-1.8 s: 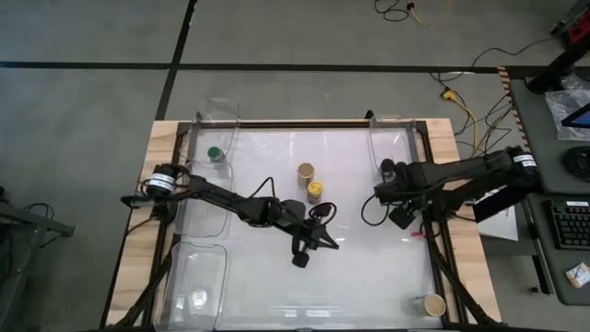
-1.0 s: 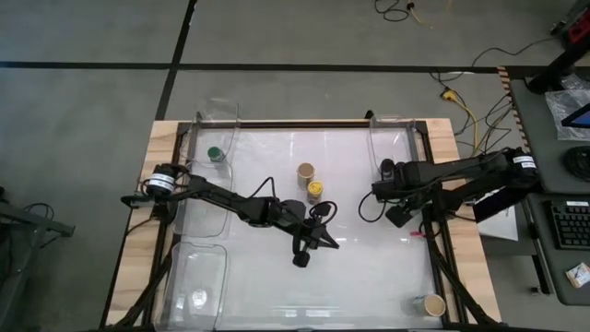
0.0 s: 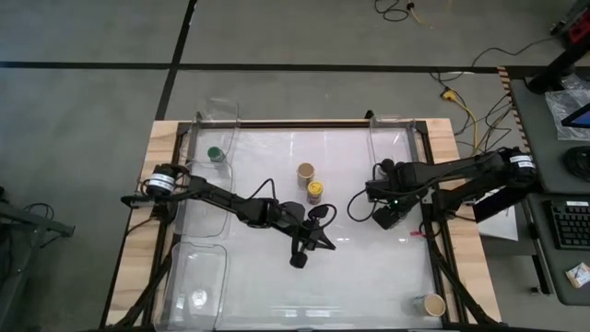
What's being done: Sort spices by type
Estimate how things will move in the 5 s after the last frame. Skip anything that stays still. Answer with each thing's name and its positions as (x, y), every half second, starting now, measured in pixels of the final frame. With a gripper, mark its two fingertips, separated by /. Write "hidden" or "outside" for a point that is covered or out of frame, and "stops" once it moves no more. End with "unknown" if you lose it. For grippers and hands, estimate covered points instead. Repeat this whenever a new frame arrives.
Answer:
green-lidded spice jar: hidden (395, 212) (358, 218) (335, 221) (324, 224) (320, 228) (320, 230) (320, 230) (320, 229) (320, 228) hidden
robot's left gripper: (335, 249)/(335, 249) (318, 238)/(318, 238) (288, 222)/(288, 222) (276, 223)/(276, 223) (272, 221)/(272, 221) (273, 221)/(273, 221) (292, 221)/(292, 227) (317, 218)/(317, 236) (324, 216)/(324, 234) (321, 212)/(322, 231) (324, 217)/(323, 235)
robot's right gripper: (392, 219)/(401, 211) (384, 219)/(392, 211) (350, 226)/(354, 214) (327, 231)/(329, 218) (324, 233)/(324, 220) (316, 233)/(316, 214) (331, 227)/(333, 204) (344, 227)/(348, 206) (348, 235)/(351, 213) (349, 234)/(353, 214) (360, 233)/(363, 211)

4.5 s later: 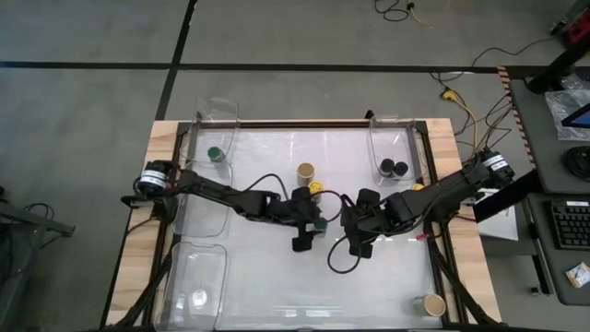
green-lidded spice jar: (320, 228) hidden hidden hidden hidden hidden (202, 161) (199, 153) (203, 153) stops
robot's left gripper: (321, 212)/(322, 231) (324, 217)/(323, 235) (325, 216)/(322, 234) (324, 220)/(322, 232) (302, 217)/(299, 229) (230, 185)/(230, 197) (198, 152)/(198, 165) (197, 139)/(197, 150) (202, 142)/(202, 153) stops
robot's right gripper: (349, 234)/(353, 214) (360, 233)/(363, 211) (372, 230)/(376, 211) (372, 231)/(377, 211) (370, 233)/(375, 216) (357, 236)/(362, 219) (345, 233)/(351, 217) stops

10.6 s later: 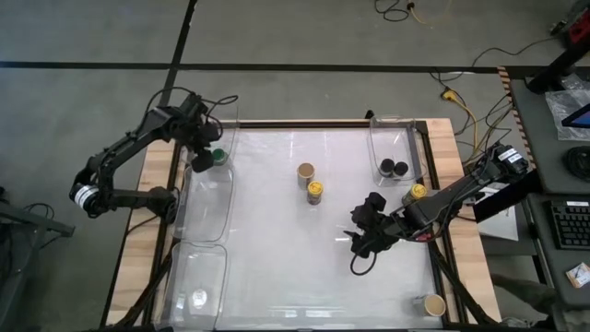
robot's left gripper: (210, 147)/(213, 158) (205, 134)/(209, 143) (204, 140)/(208, 146) (205, 142)/(209, 148) (209, 119)/(214, 125) (249, 131)/(251, 138) (277, 167)/(276, 177) (283, 190)/(282, 200) (284, 205)/(282, 215) (295, 218)/(294, 228) (299, 215)/(298, 225)
robot's right gripper: (344, 231)/(351, 213) (345, 231)/(351, 213) (345, 231)/(351, 214) (345, 231)/(351, 213) (343, 226)/(350, 209) (332, 221)/(337, 202) (331, 219)/(336, 201) (341, 225)/(346, 203) (380, 223)/(389, 204) (398, 206)/(411, 187) (338, 212)/(343, 190)

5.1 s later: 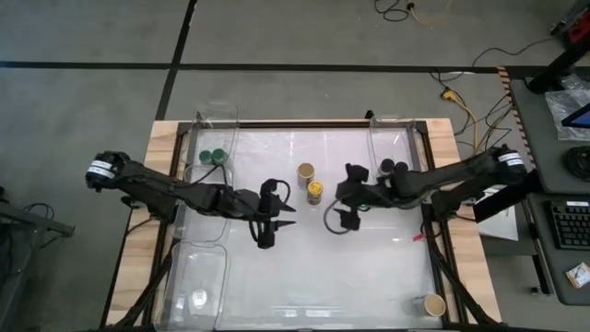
yellow-lidded spice jar: (314, 193) (314, 193) (305, 197) (300, 200) (298, 200) (300, 200) (302, 199) stops
robot's left gripper: (296, 213)/(295, 222) (283, 216)/(284, 225) (279, 218)/(280, 227) (282, 203)/(284, 218) (295, 189)/(292, 208) (303, 190)/(298, 205) (302, 189)/(298, 204) (304, 183)/(304, 198) (304, 185)/(307, 199) (300, 180)/(310, 193) (297, 184)/(311, 196)
robot's right gripper: (334, 208)/(338, 186) (325, 187)/(332, 168) (313, 196)/(321, 177) (308, 208)/(315, 188) (312, 219)/(318, 198) (313, 219)/(319, 199) (313, 218)/(319, 198) (313, 214)/(319, 193) stops

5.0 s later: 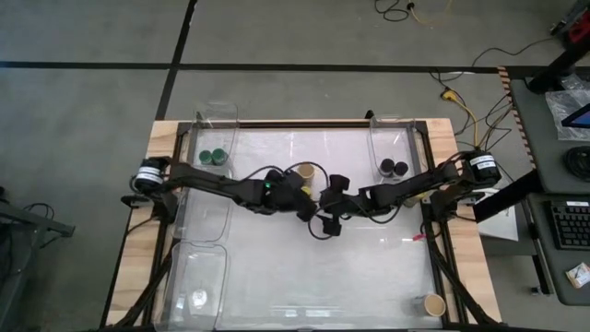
yellow-lidded spice jar: (304, 197) (306, 198) (305, 198) (304, 198) (306, 196) (306, 195) (307, 195) (307, 194) (302, 193) (267, 185) (217, 180)
robot's left gripper: (296, 184)/(310, 196) (297, 184)/(311, 197) (299, 186)/(306, 204) (308, 194)/(305, 212) (312, 187)/(309, 206) (308, 181)/(308, 200) (309, 182)/(310, 200) (309, 183)/(310, 199) (308, 183)/(308, 195) (266, 175)/(265, 189) (213, 171)/(216, 184)
robot's right gripper: (316, 213)/(320, 193) (317, 216)/(322, 195) (320, 218)/(324, 197) (321, 225)/(325, 205) (321, 225)/(325, 205) (321, 225)/(325, 205) (321, 225)/(326, 205) (321, 225)/(326, 205) (325, 219)/(330, 198) (328, 212)/(334, 191) (320, 214)/(327, 194)

